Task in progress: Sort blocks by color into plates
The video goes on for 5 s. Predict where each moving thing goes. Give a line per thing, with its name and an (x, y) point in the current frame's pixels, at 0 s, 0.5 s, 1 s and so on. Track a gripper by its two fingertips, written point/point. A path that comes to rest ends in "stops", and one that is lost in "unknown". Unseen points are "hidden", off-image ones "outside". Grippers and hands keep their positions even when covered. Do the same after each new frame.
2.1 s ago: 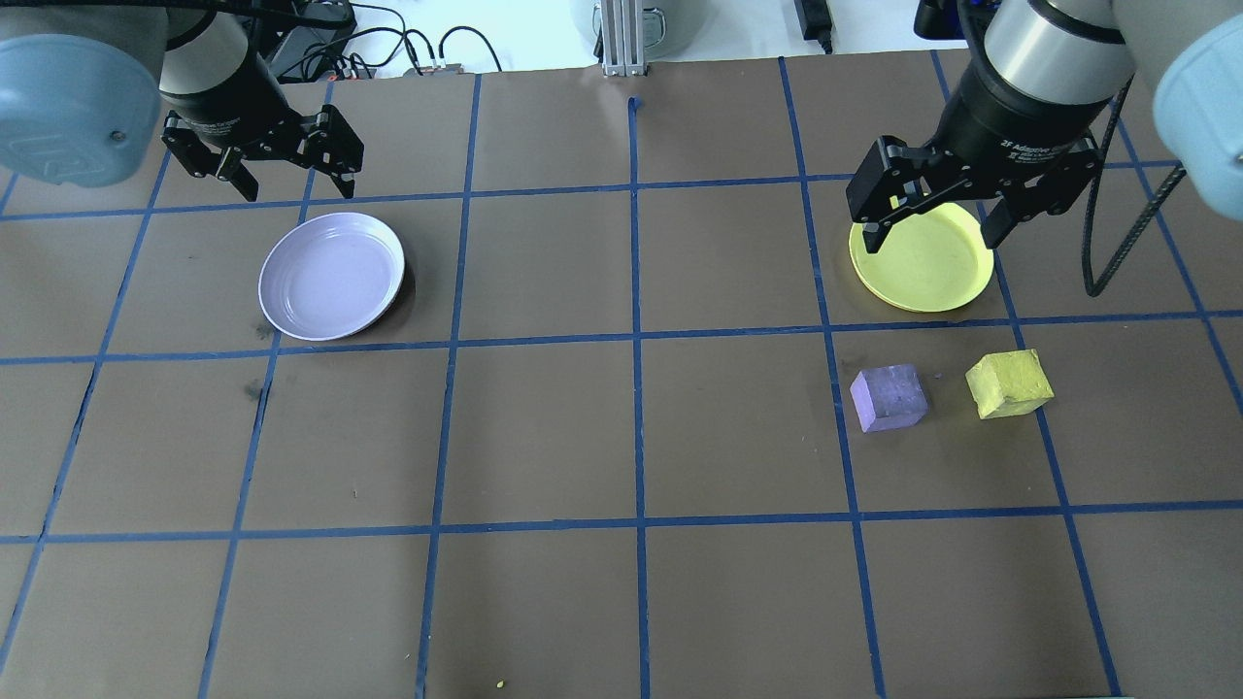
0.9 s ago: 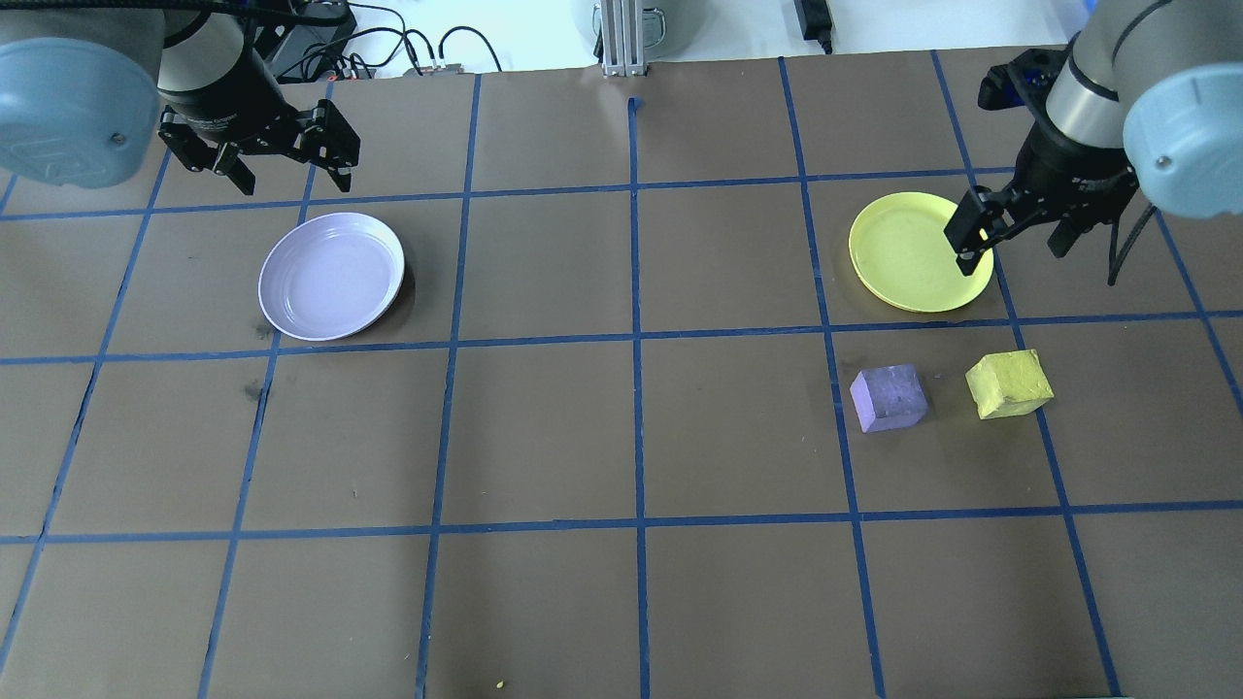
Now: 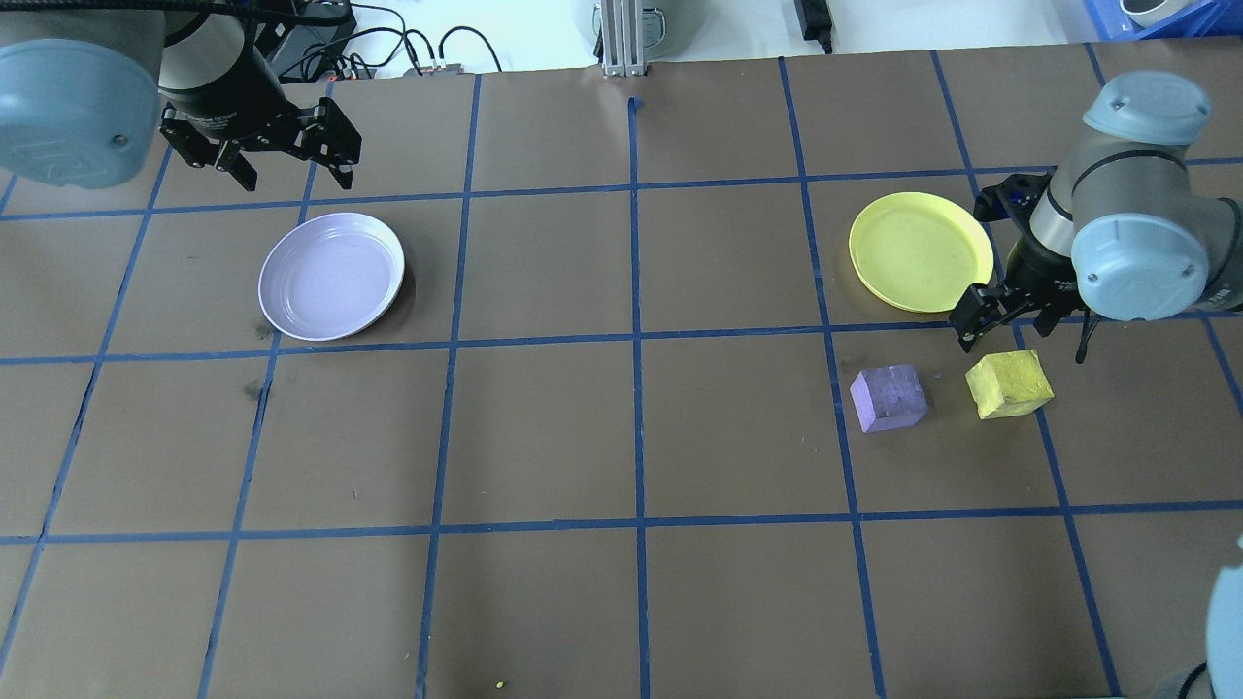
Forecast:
yellow block: (1010, 382) (1008, 390) (1010, 390) (1010, 349) (947, 227) (928, 245) (923, 245) (923, 245) hidden hidden hidden
robot's right gripper: (969, 348)/(1040, 333) (981, 394)/(1048, 378) (1012, 399)/(1012, 399) (1021, 300)/(1021, 300) (928, 226)/(961, 224) (897, 242)/(966, 238) (888, 233)/(963, 226) (871, 334)/(950, 326) (854, 389)/(927, 379) (875, 414)/(895, 410) (885, 400)/(885, 400)

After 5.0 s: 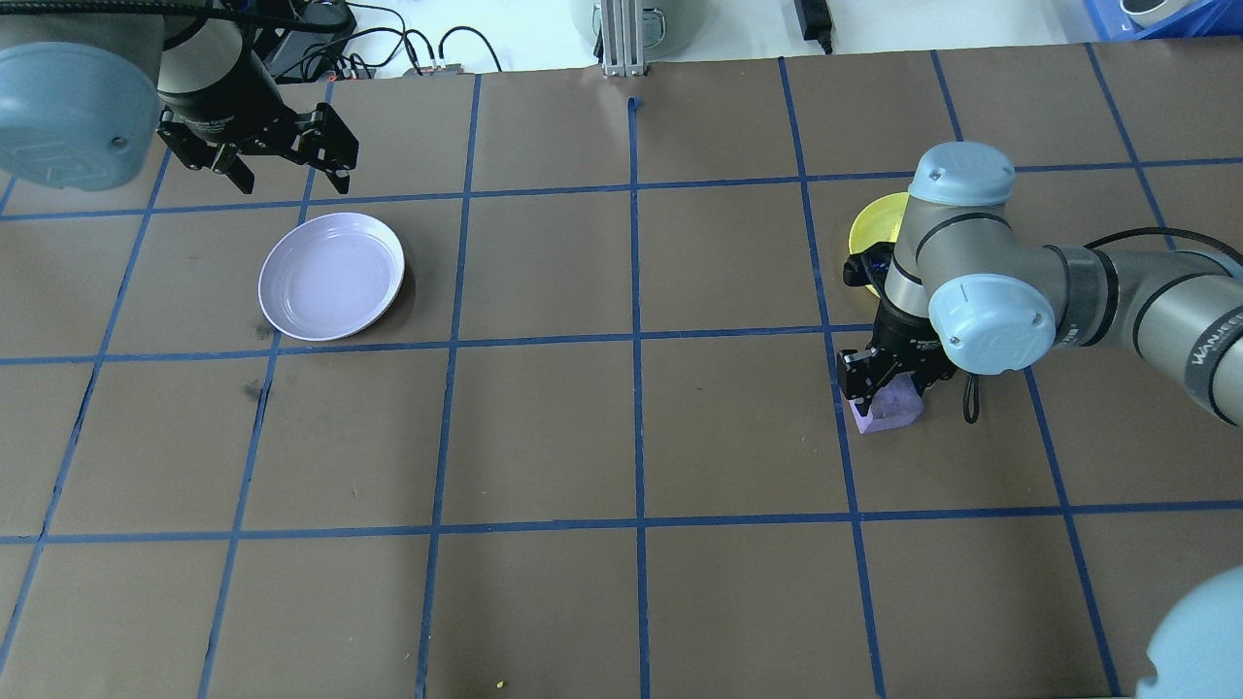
purple block: (886, 400) (819, 344) (670, 369) (570, 398) (556, 414) stops
robot's left gripper: (255, 187)/(344, 188) (261, 190)/(348, 191) (263, 191)/(350, 193) (261, 190)/(348, 191) (263, 195)/(350, 196) (270, 201)/(355, 202) (338, 248)/(419, 252) (445, 327)/(520, 336) (495, 362)/(567, 377) (521, 383)/(590, 400) (523, 391)/(590, 409)
robot's right gripper: (885, 402)/(885, 402) (814, 354)/(814, 354) (666, 377)/(666, 377) (541, 403)/(582, 410) (515, 412)/(587, 425) (560, 342)/(638, 348) (747, 221)/(835, 217) (807, 190)/(904, 180) stops

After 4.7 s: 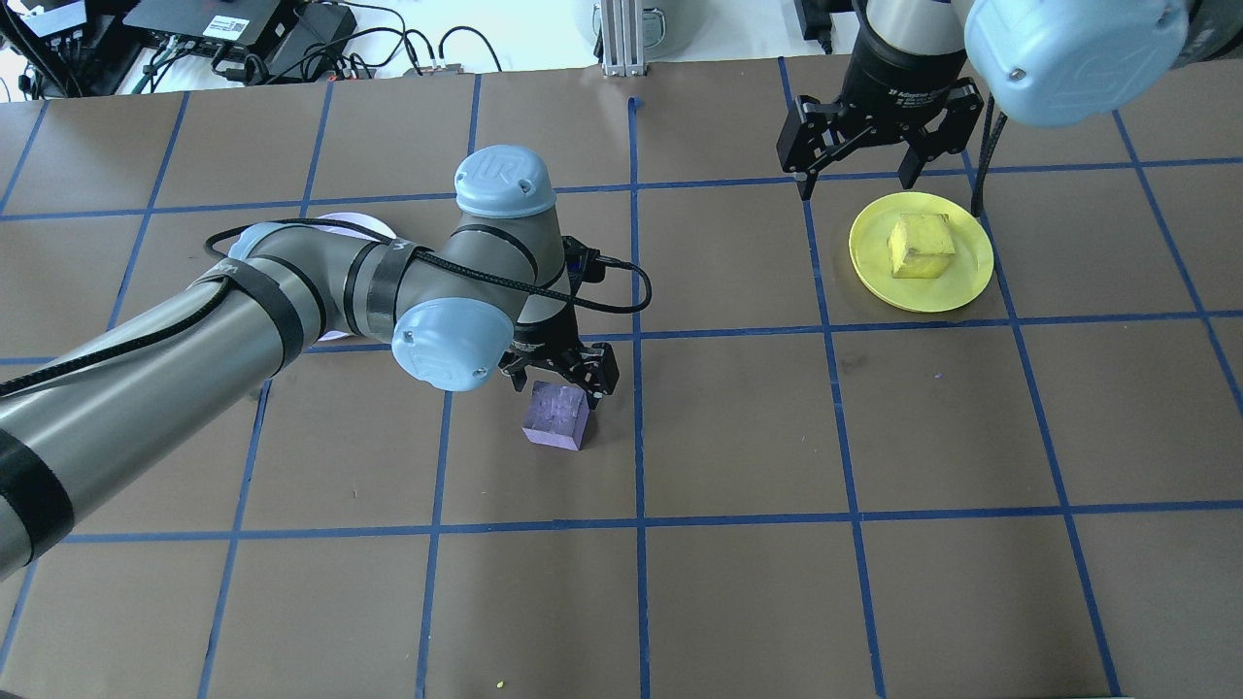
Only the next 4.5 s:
purple block: (557, 415) (557, 415) (554, 415) (544, 406) (451, 305) (336, 245) (307, 236) stops
robot's left gripper: (524, 388)/(592, 405) (523, 395)/(588, 413) (556, 413)/(556, 413) (544, 410)/(544, 410) (447, 292)/(447, 292) (311, 227)/(311, 227) (275, 217)/(334, 230) (279, 208)/(344, 222) (251, 197)/(323, 211) (239, 198)/(325, 191)

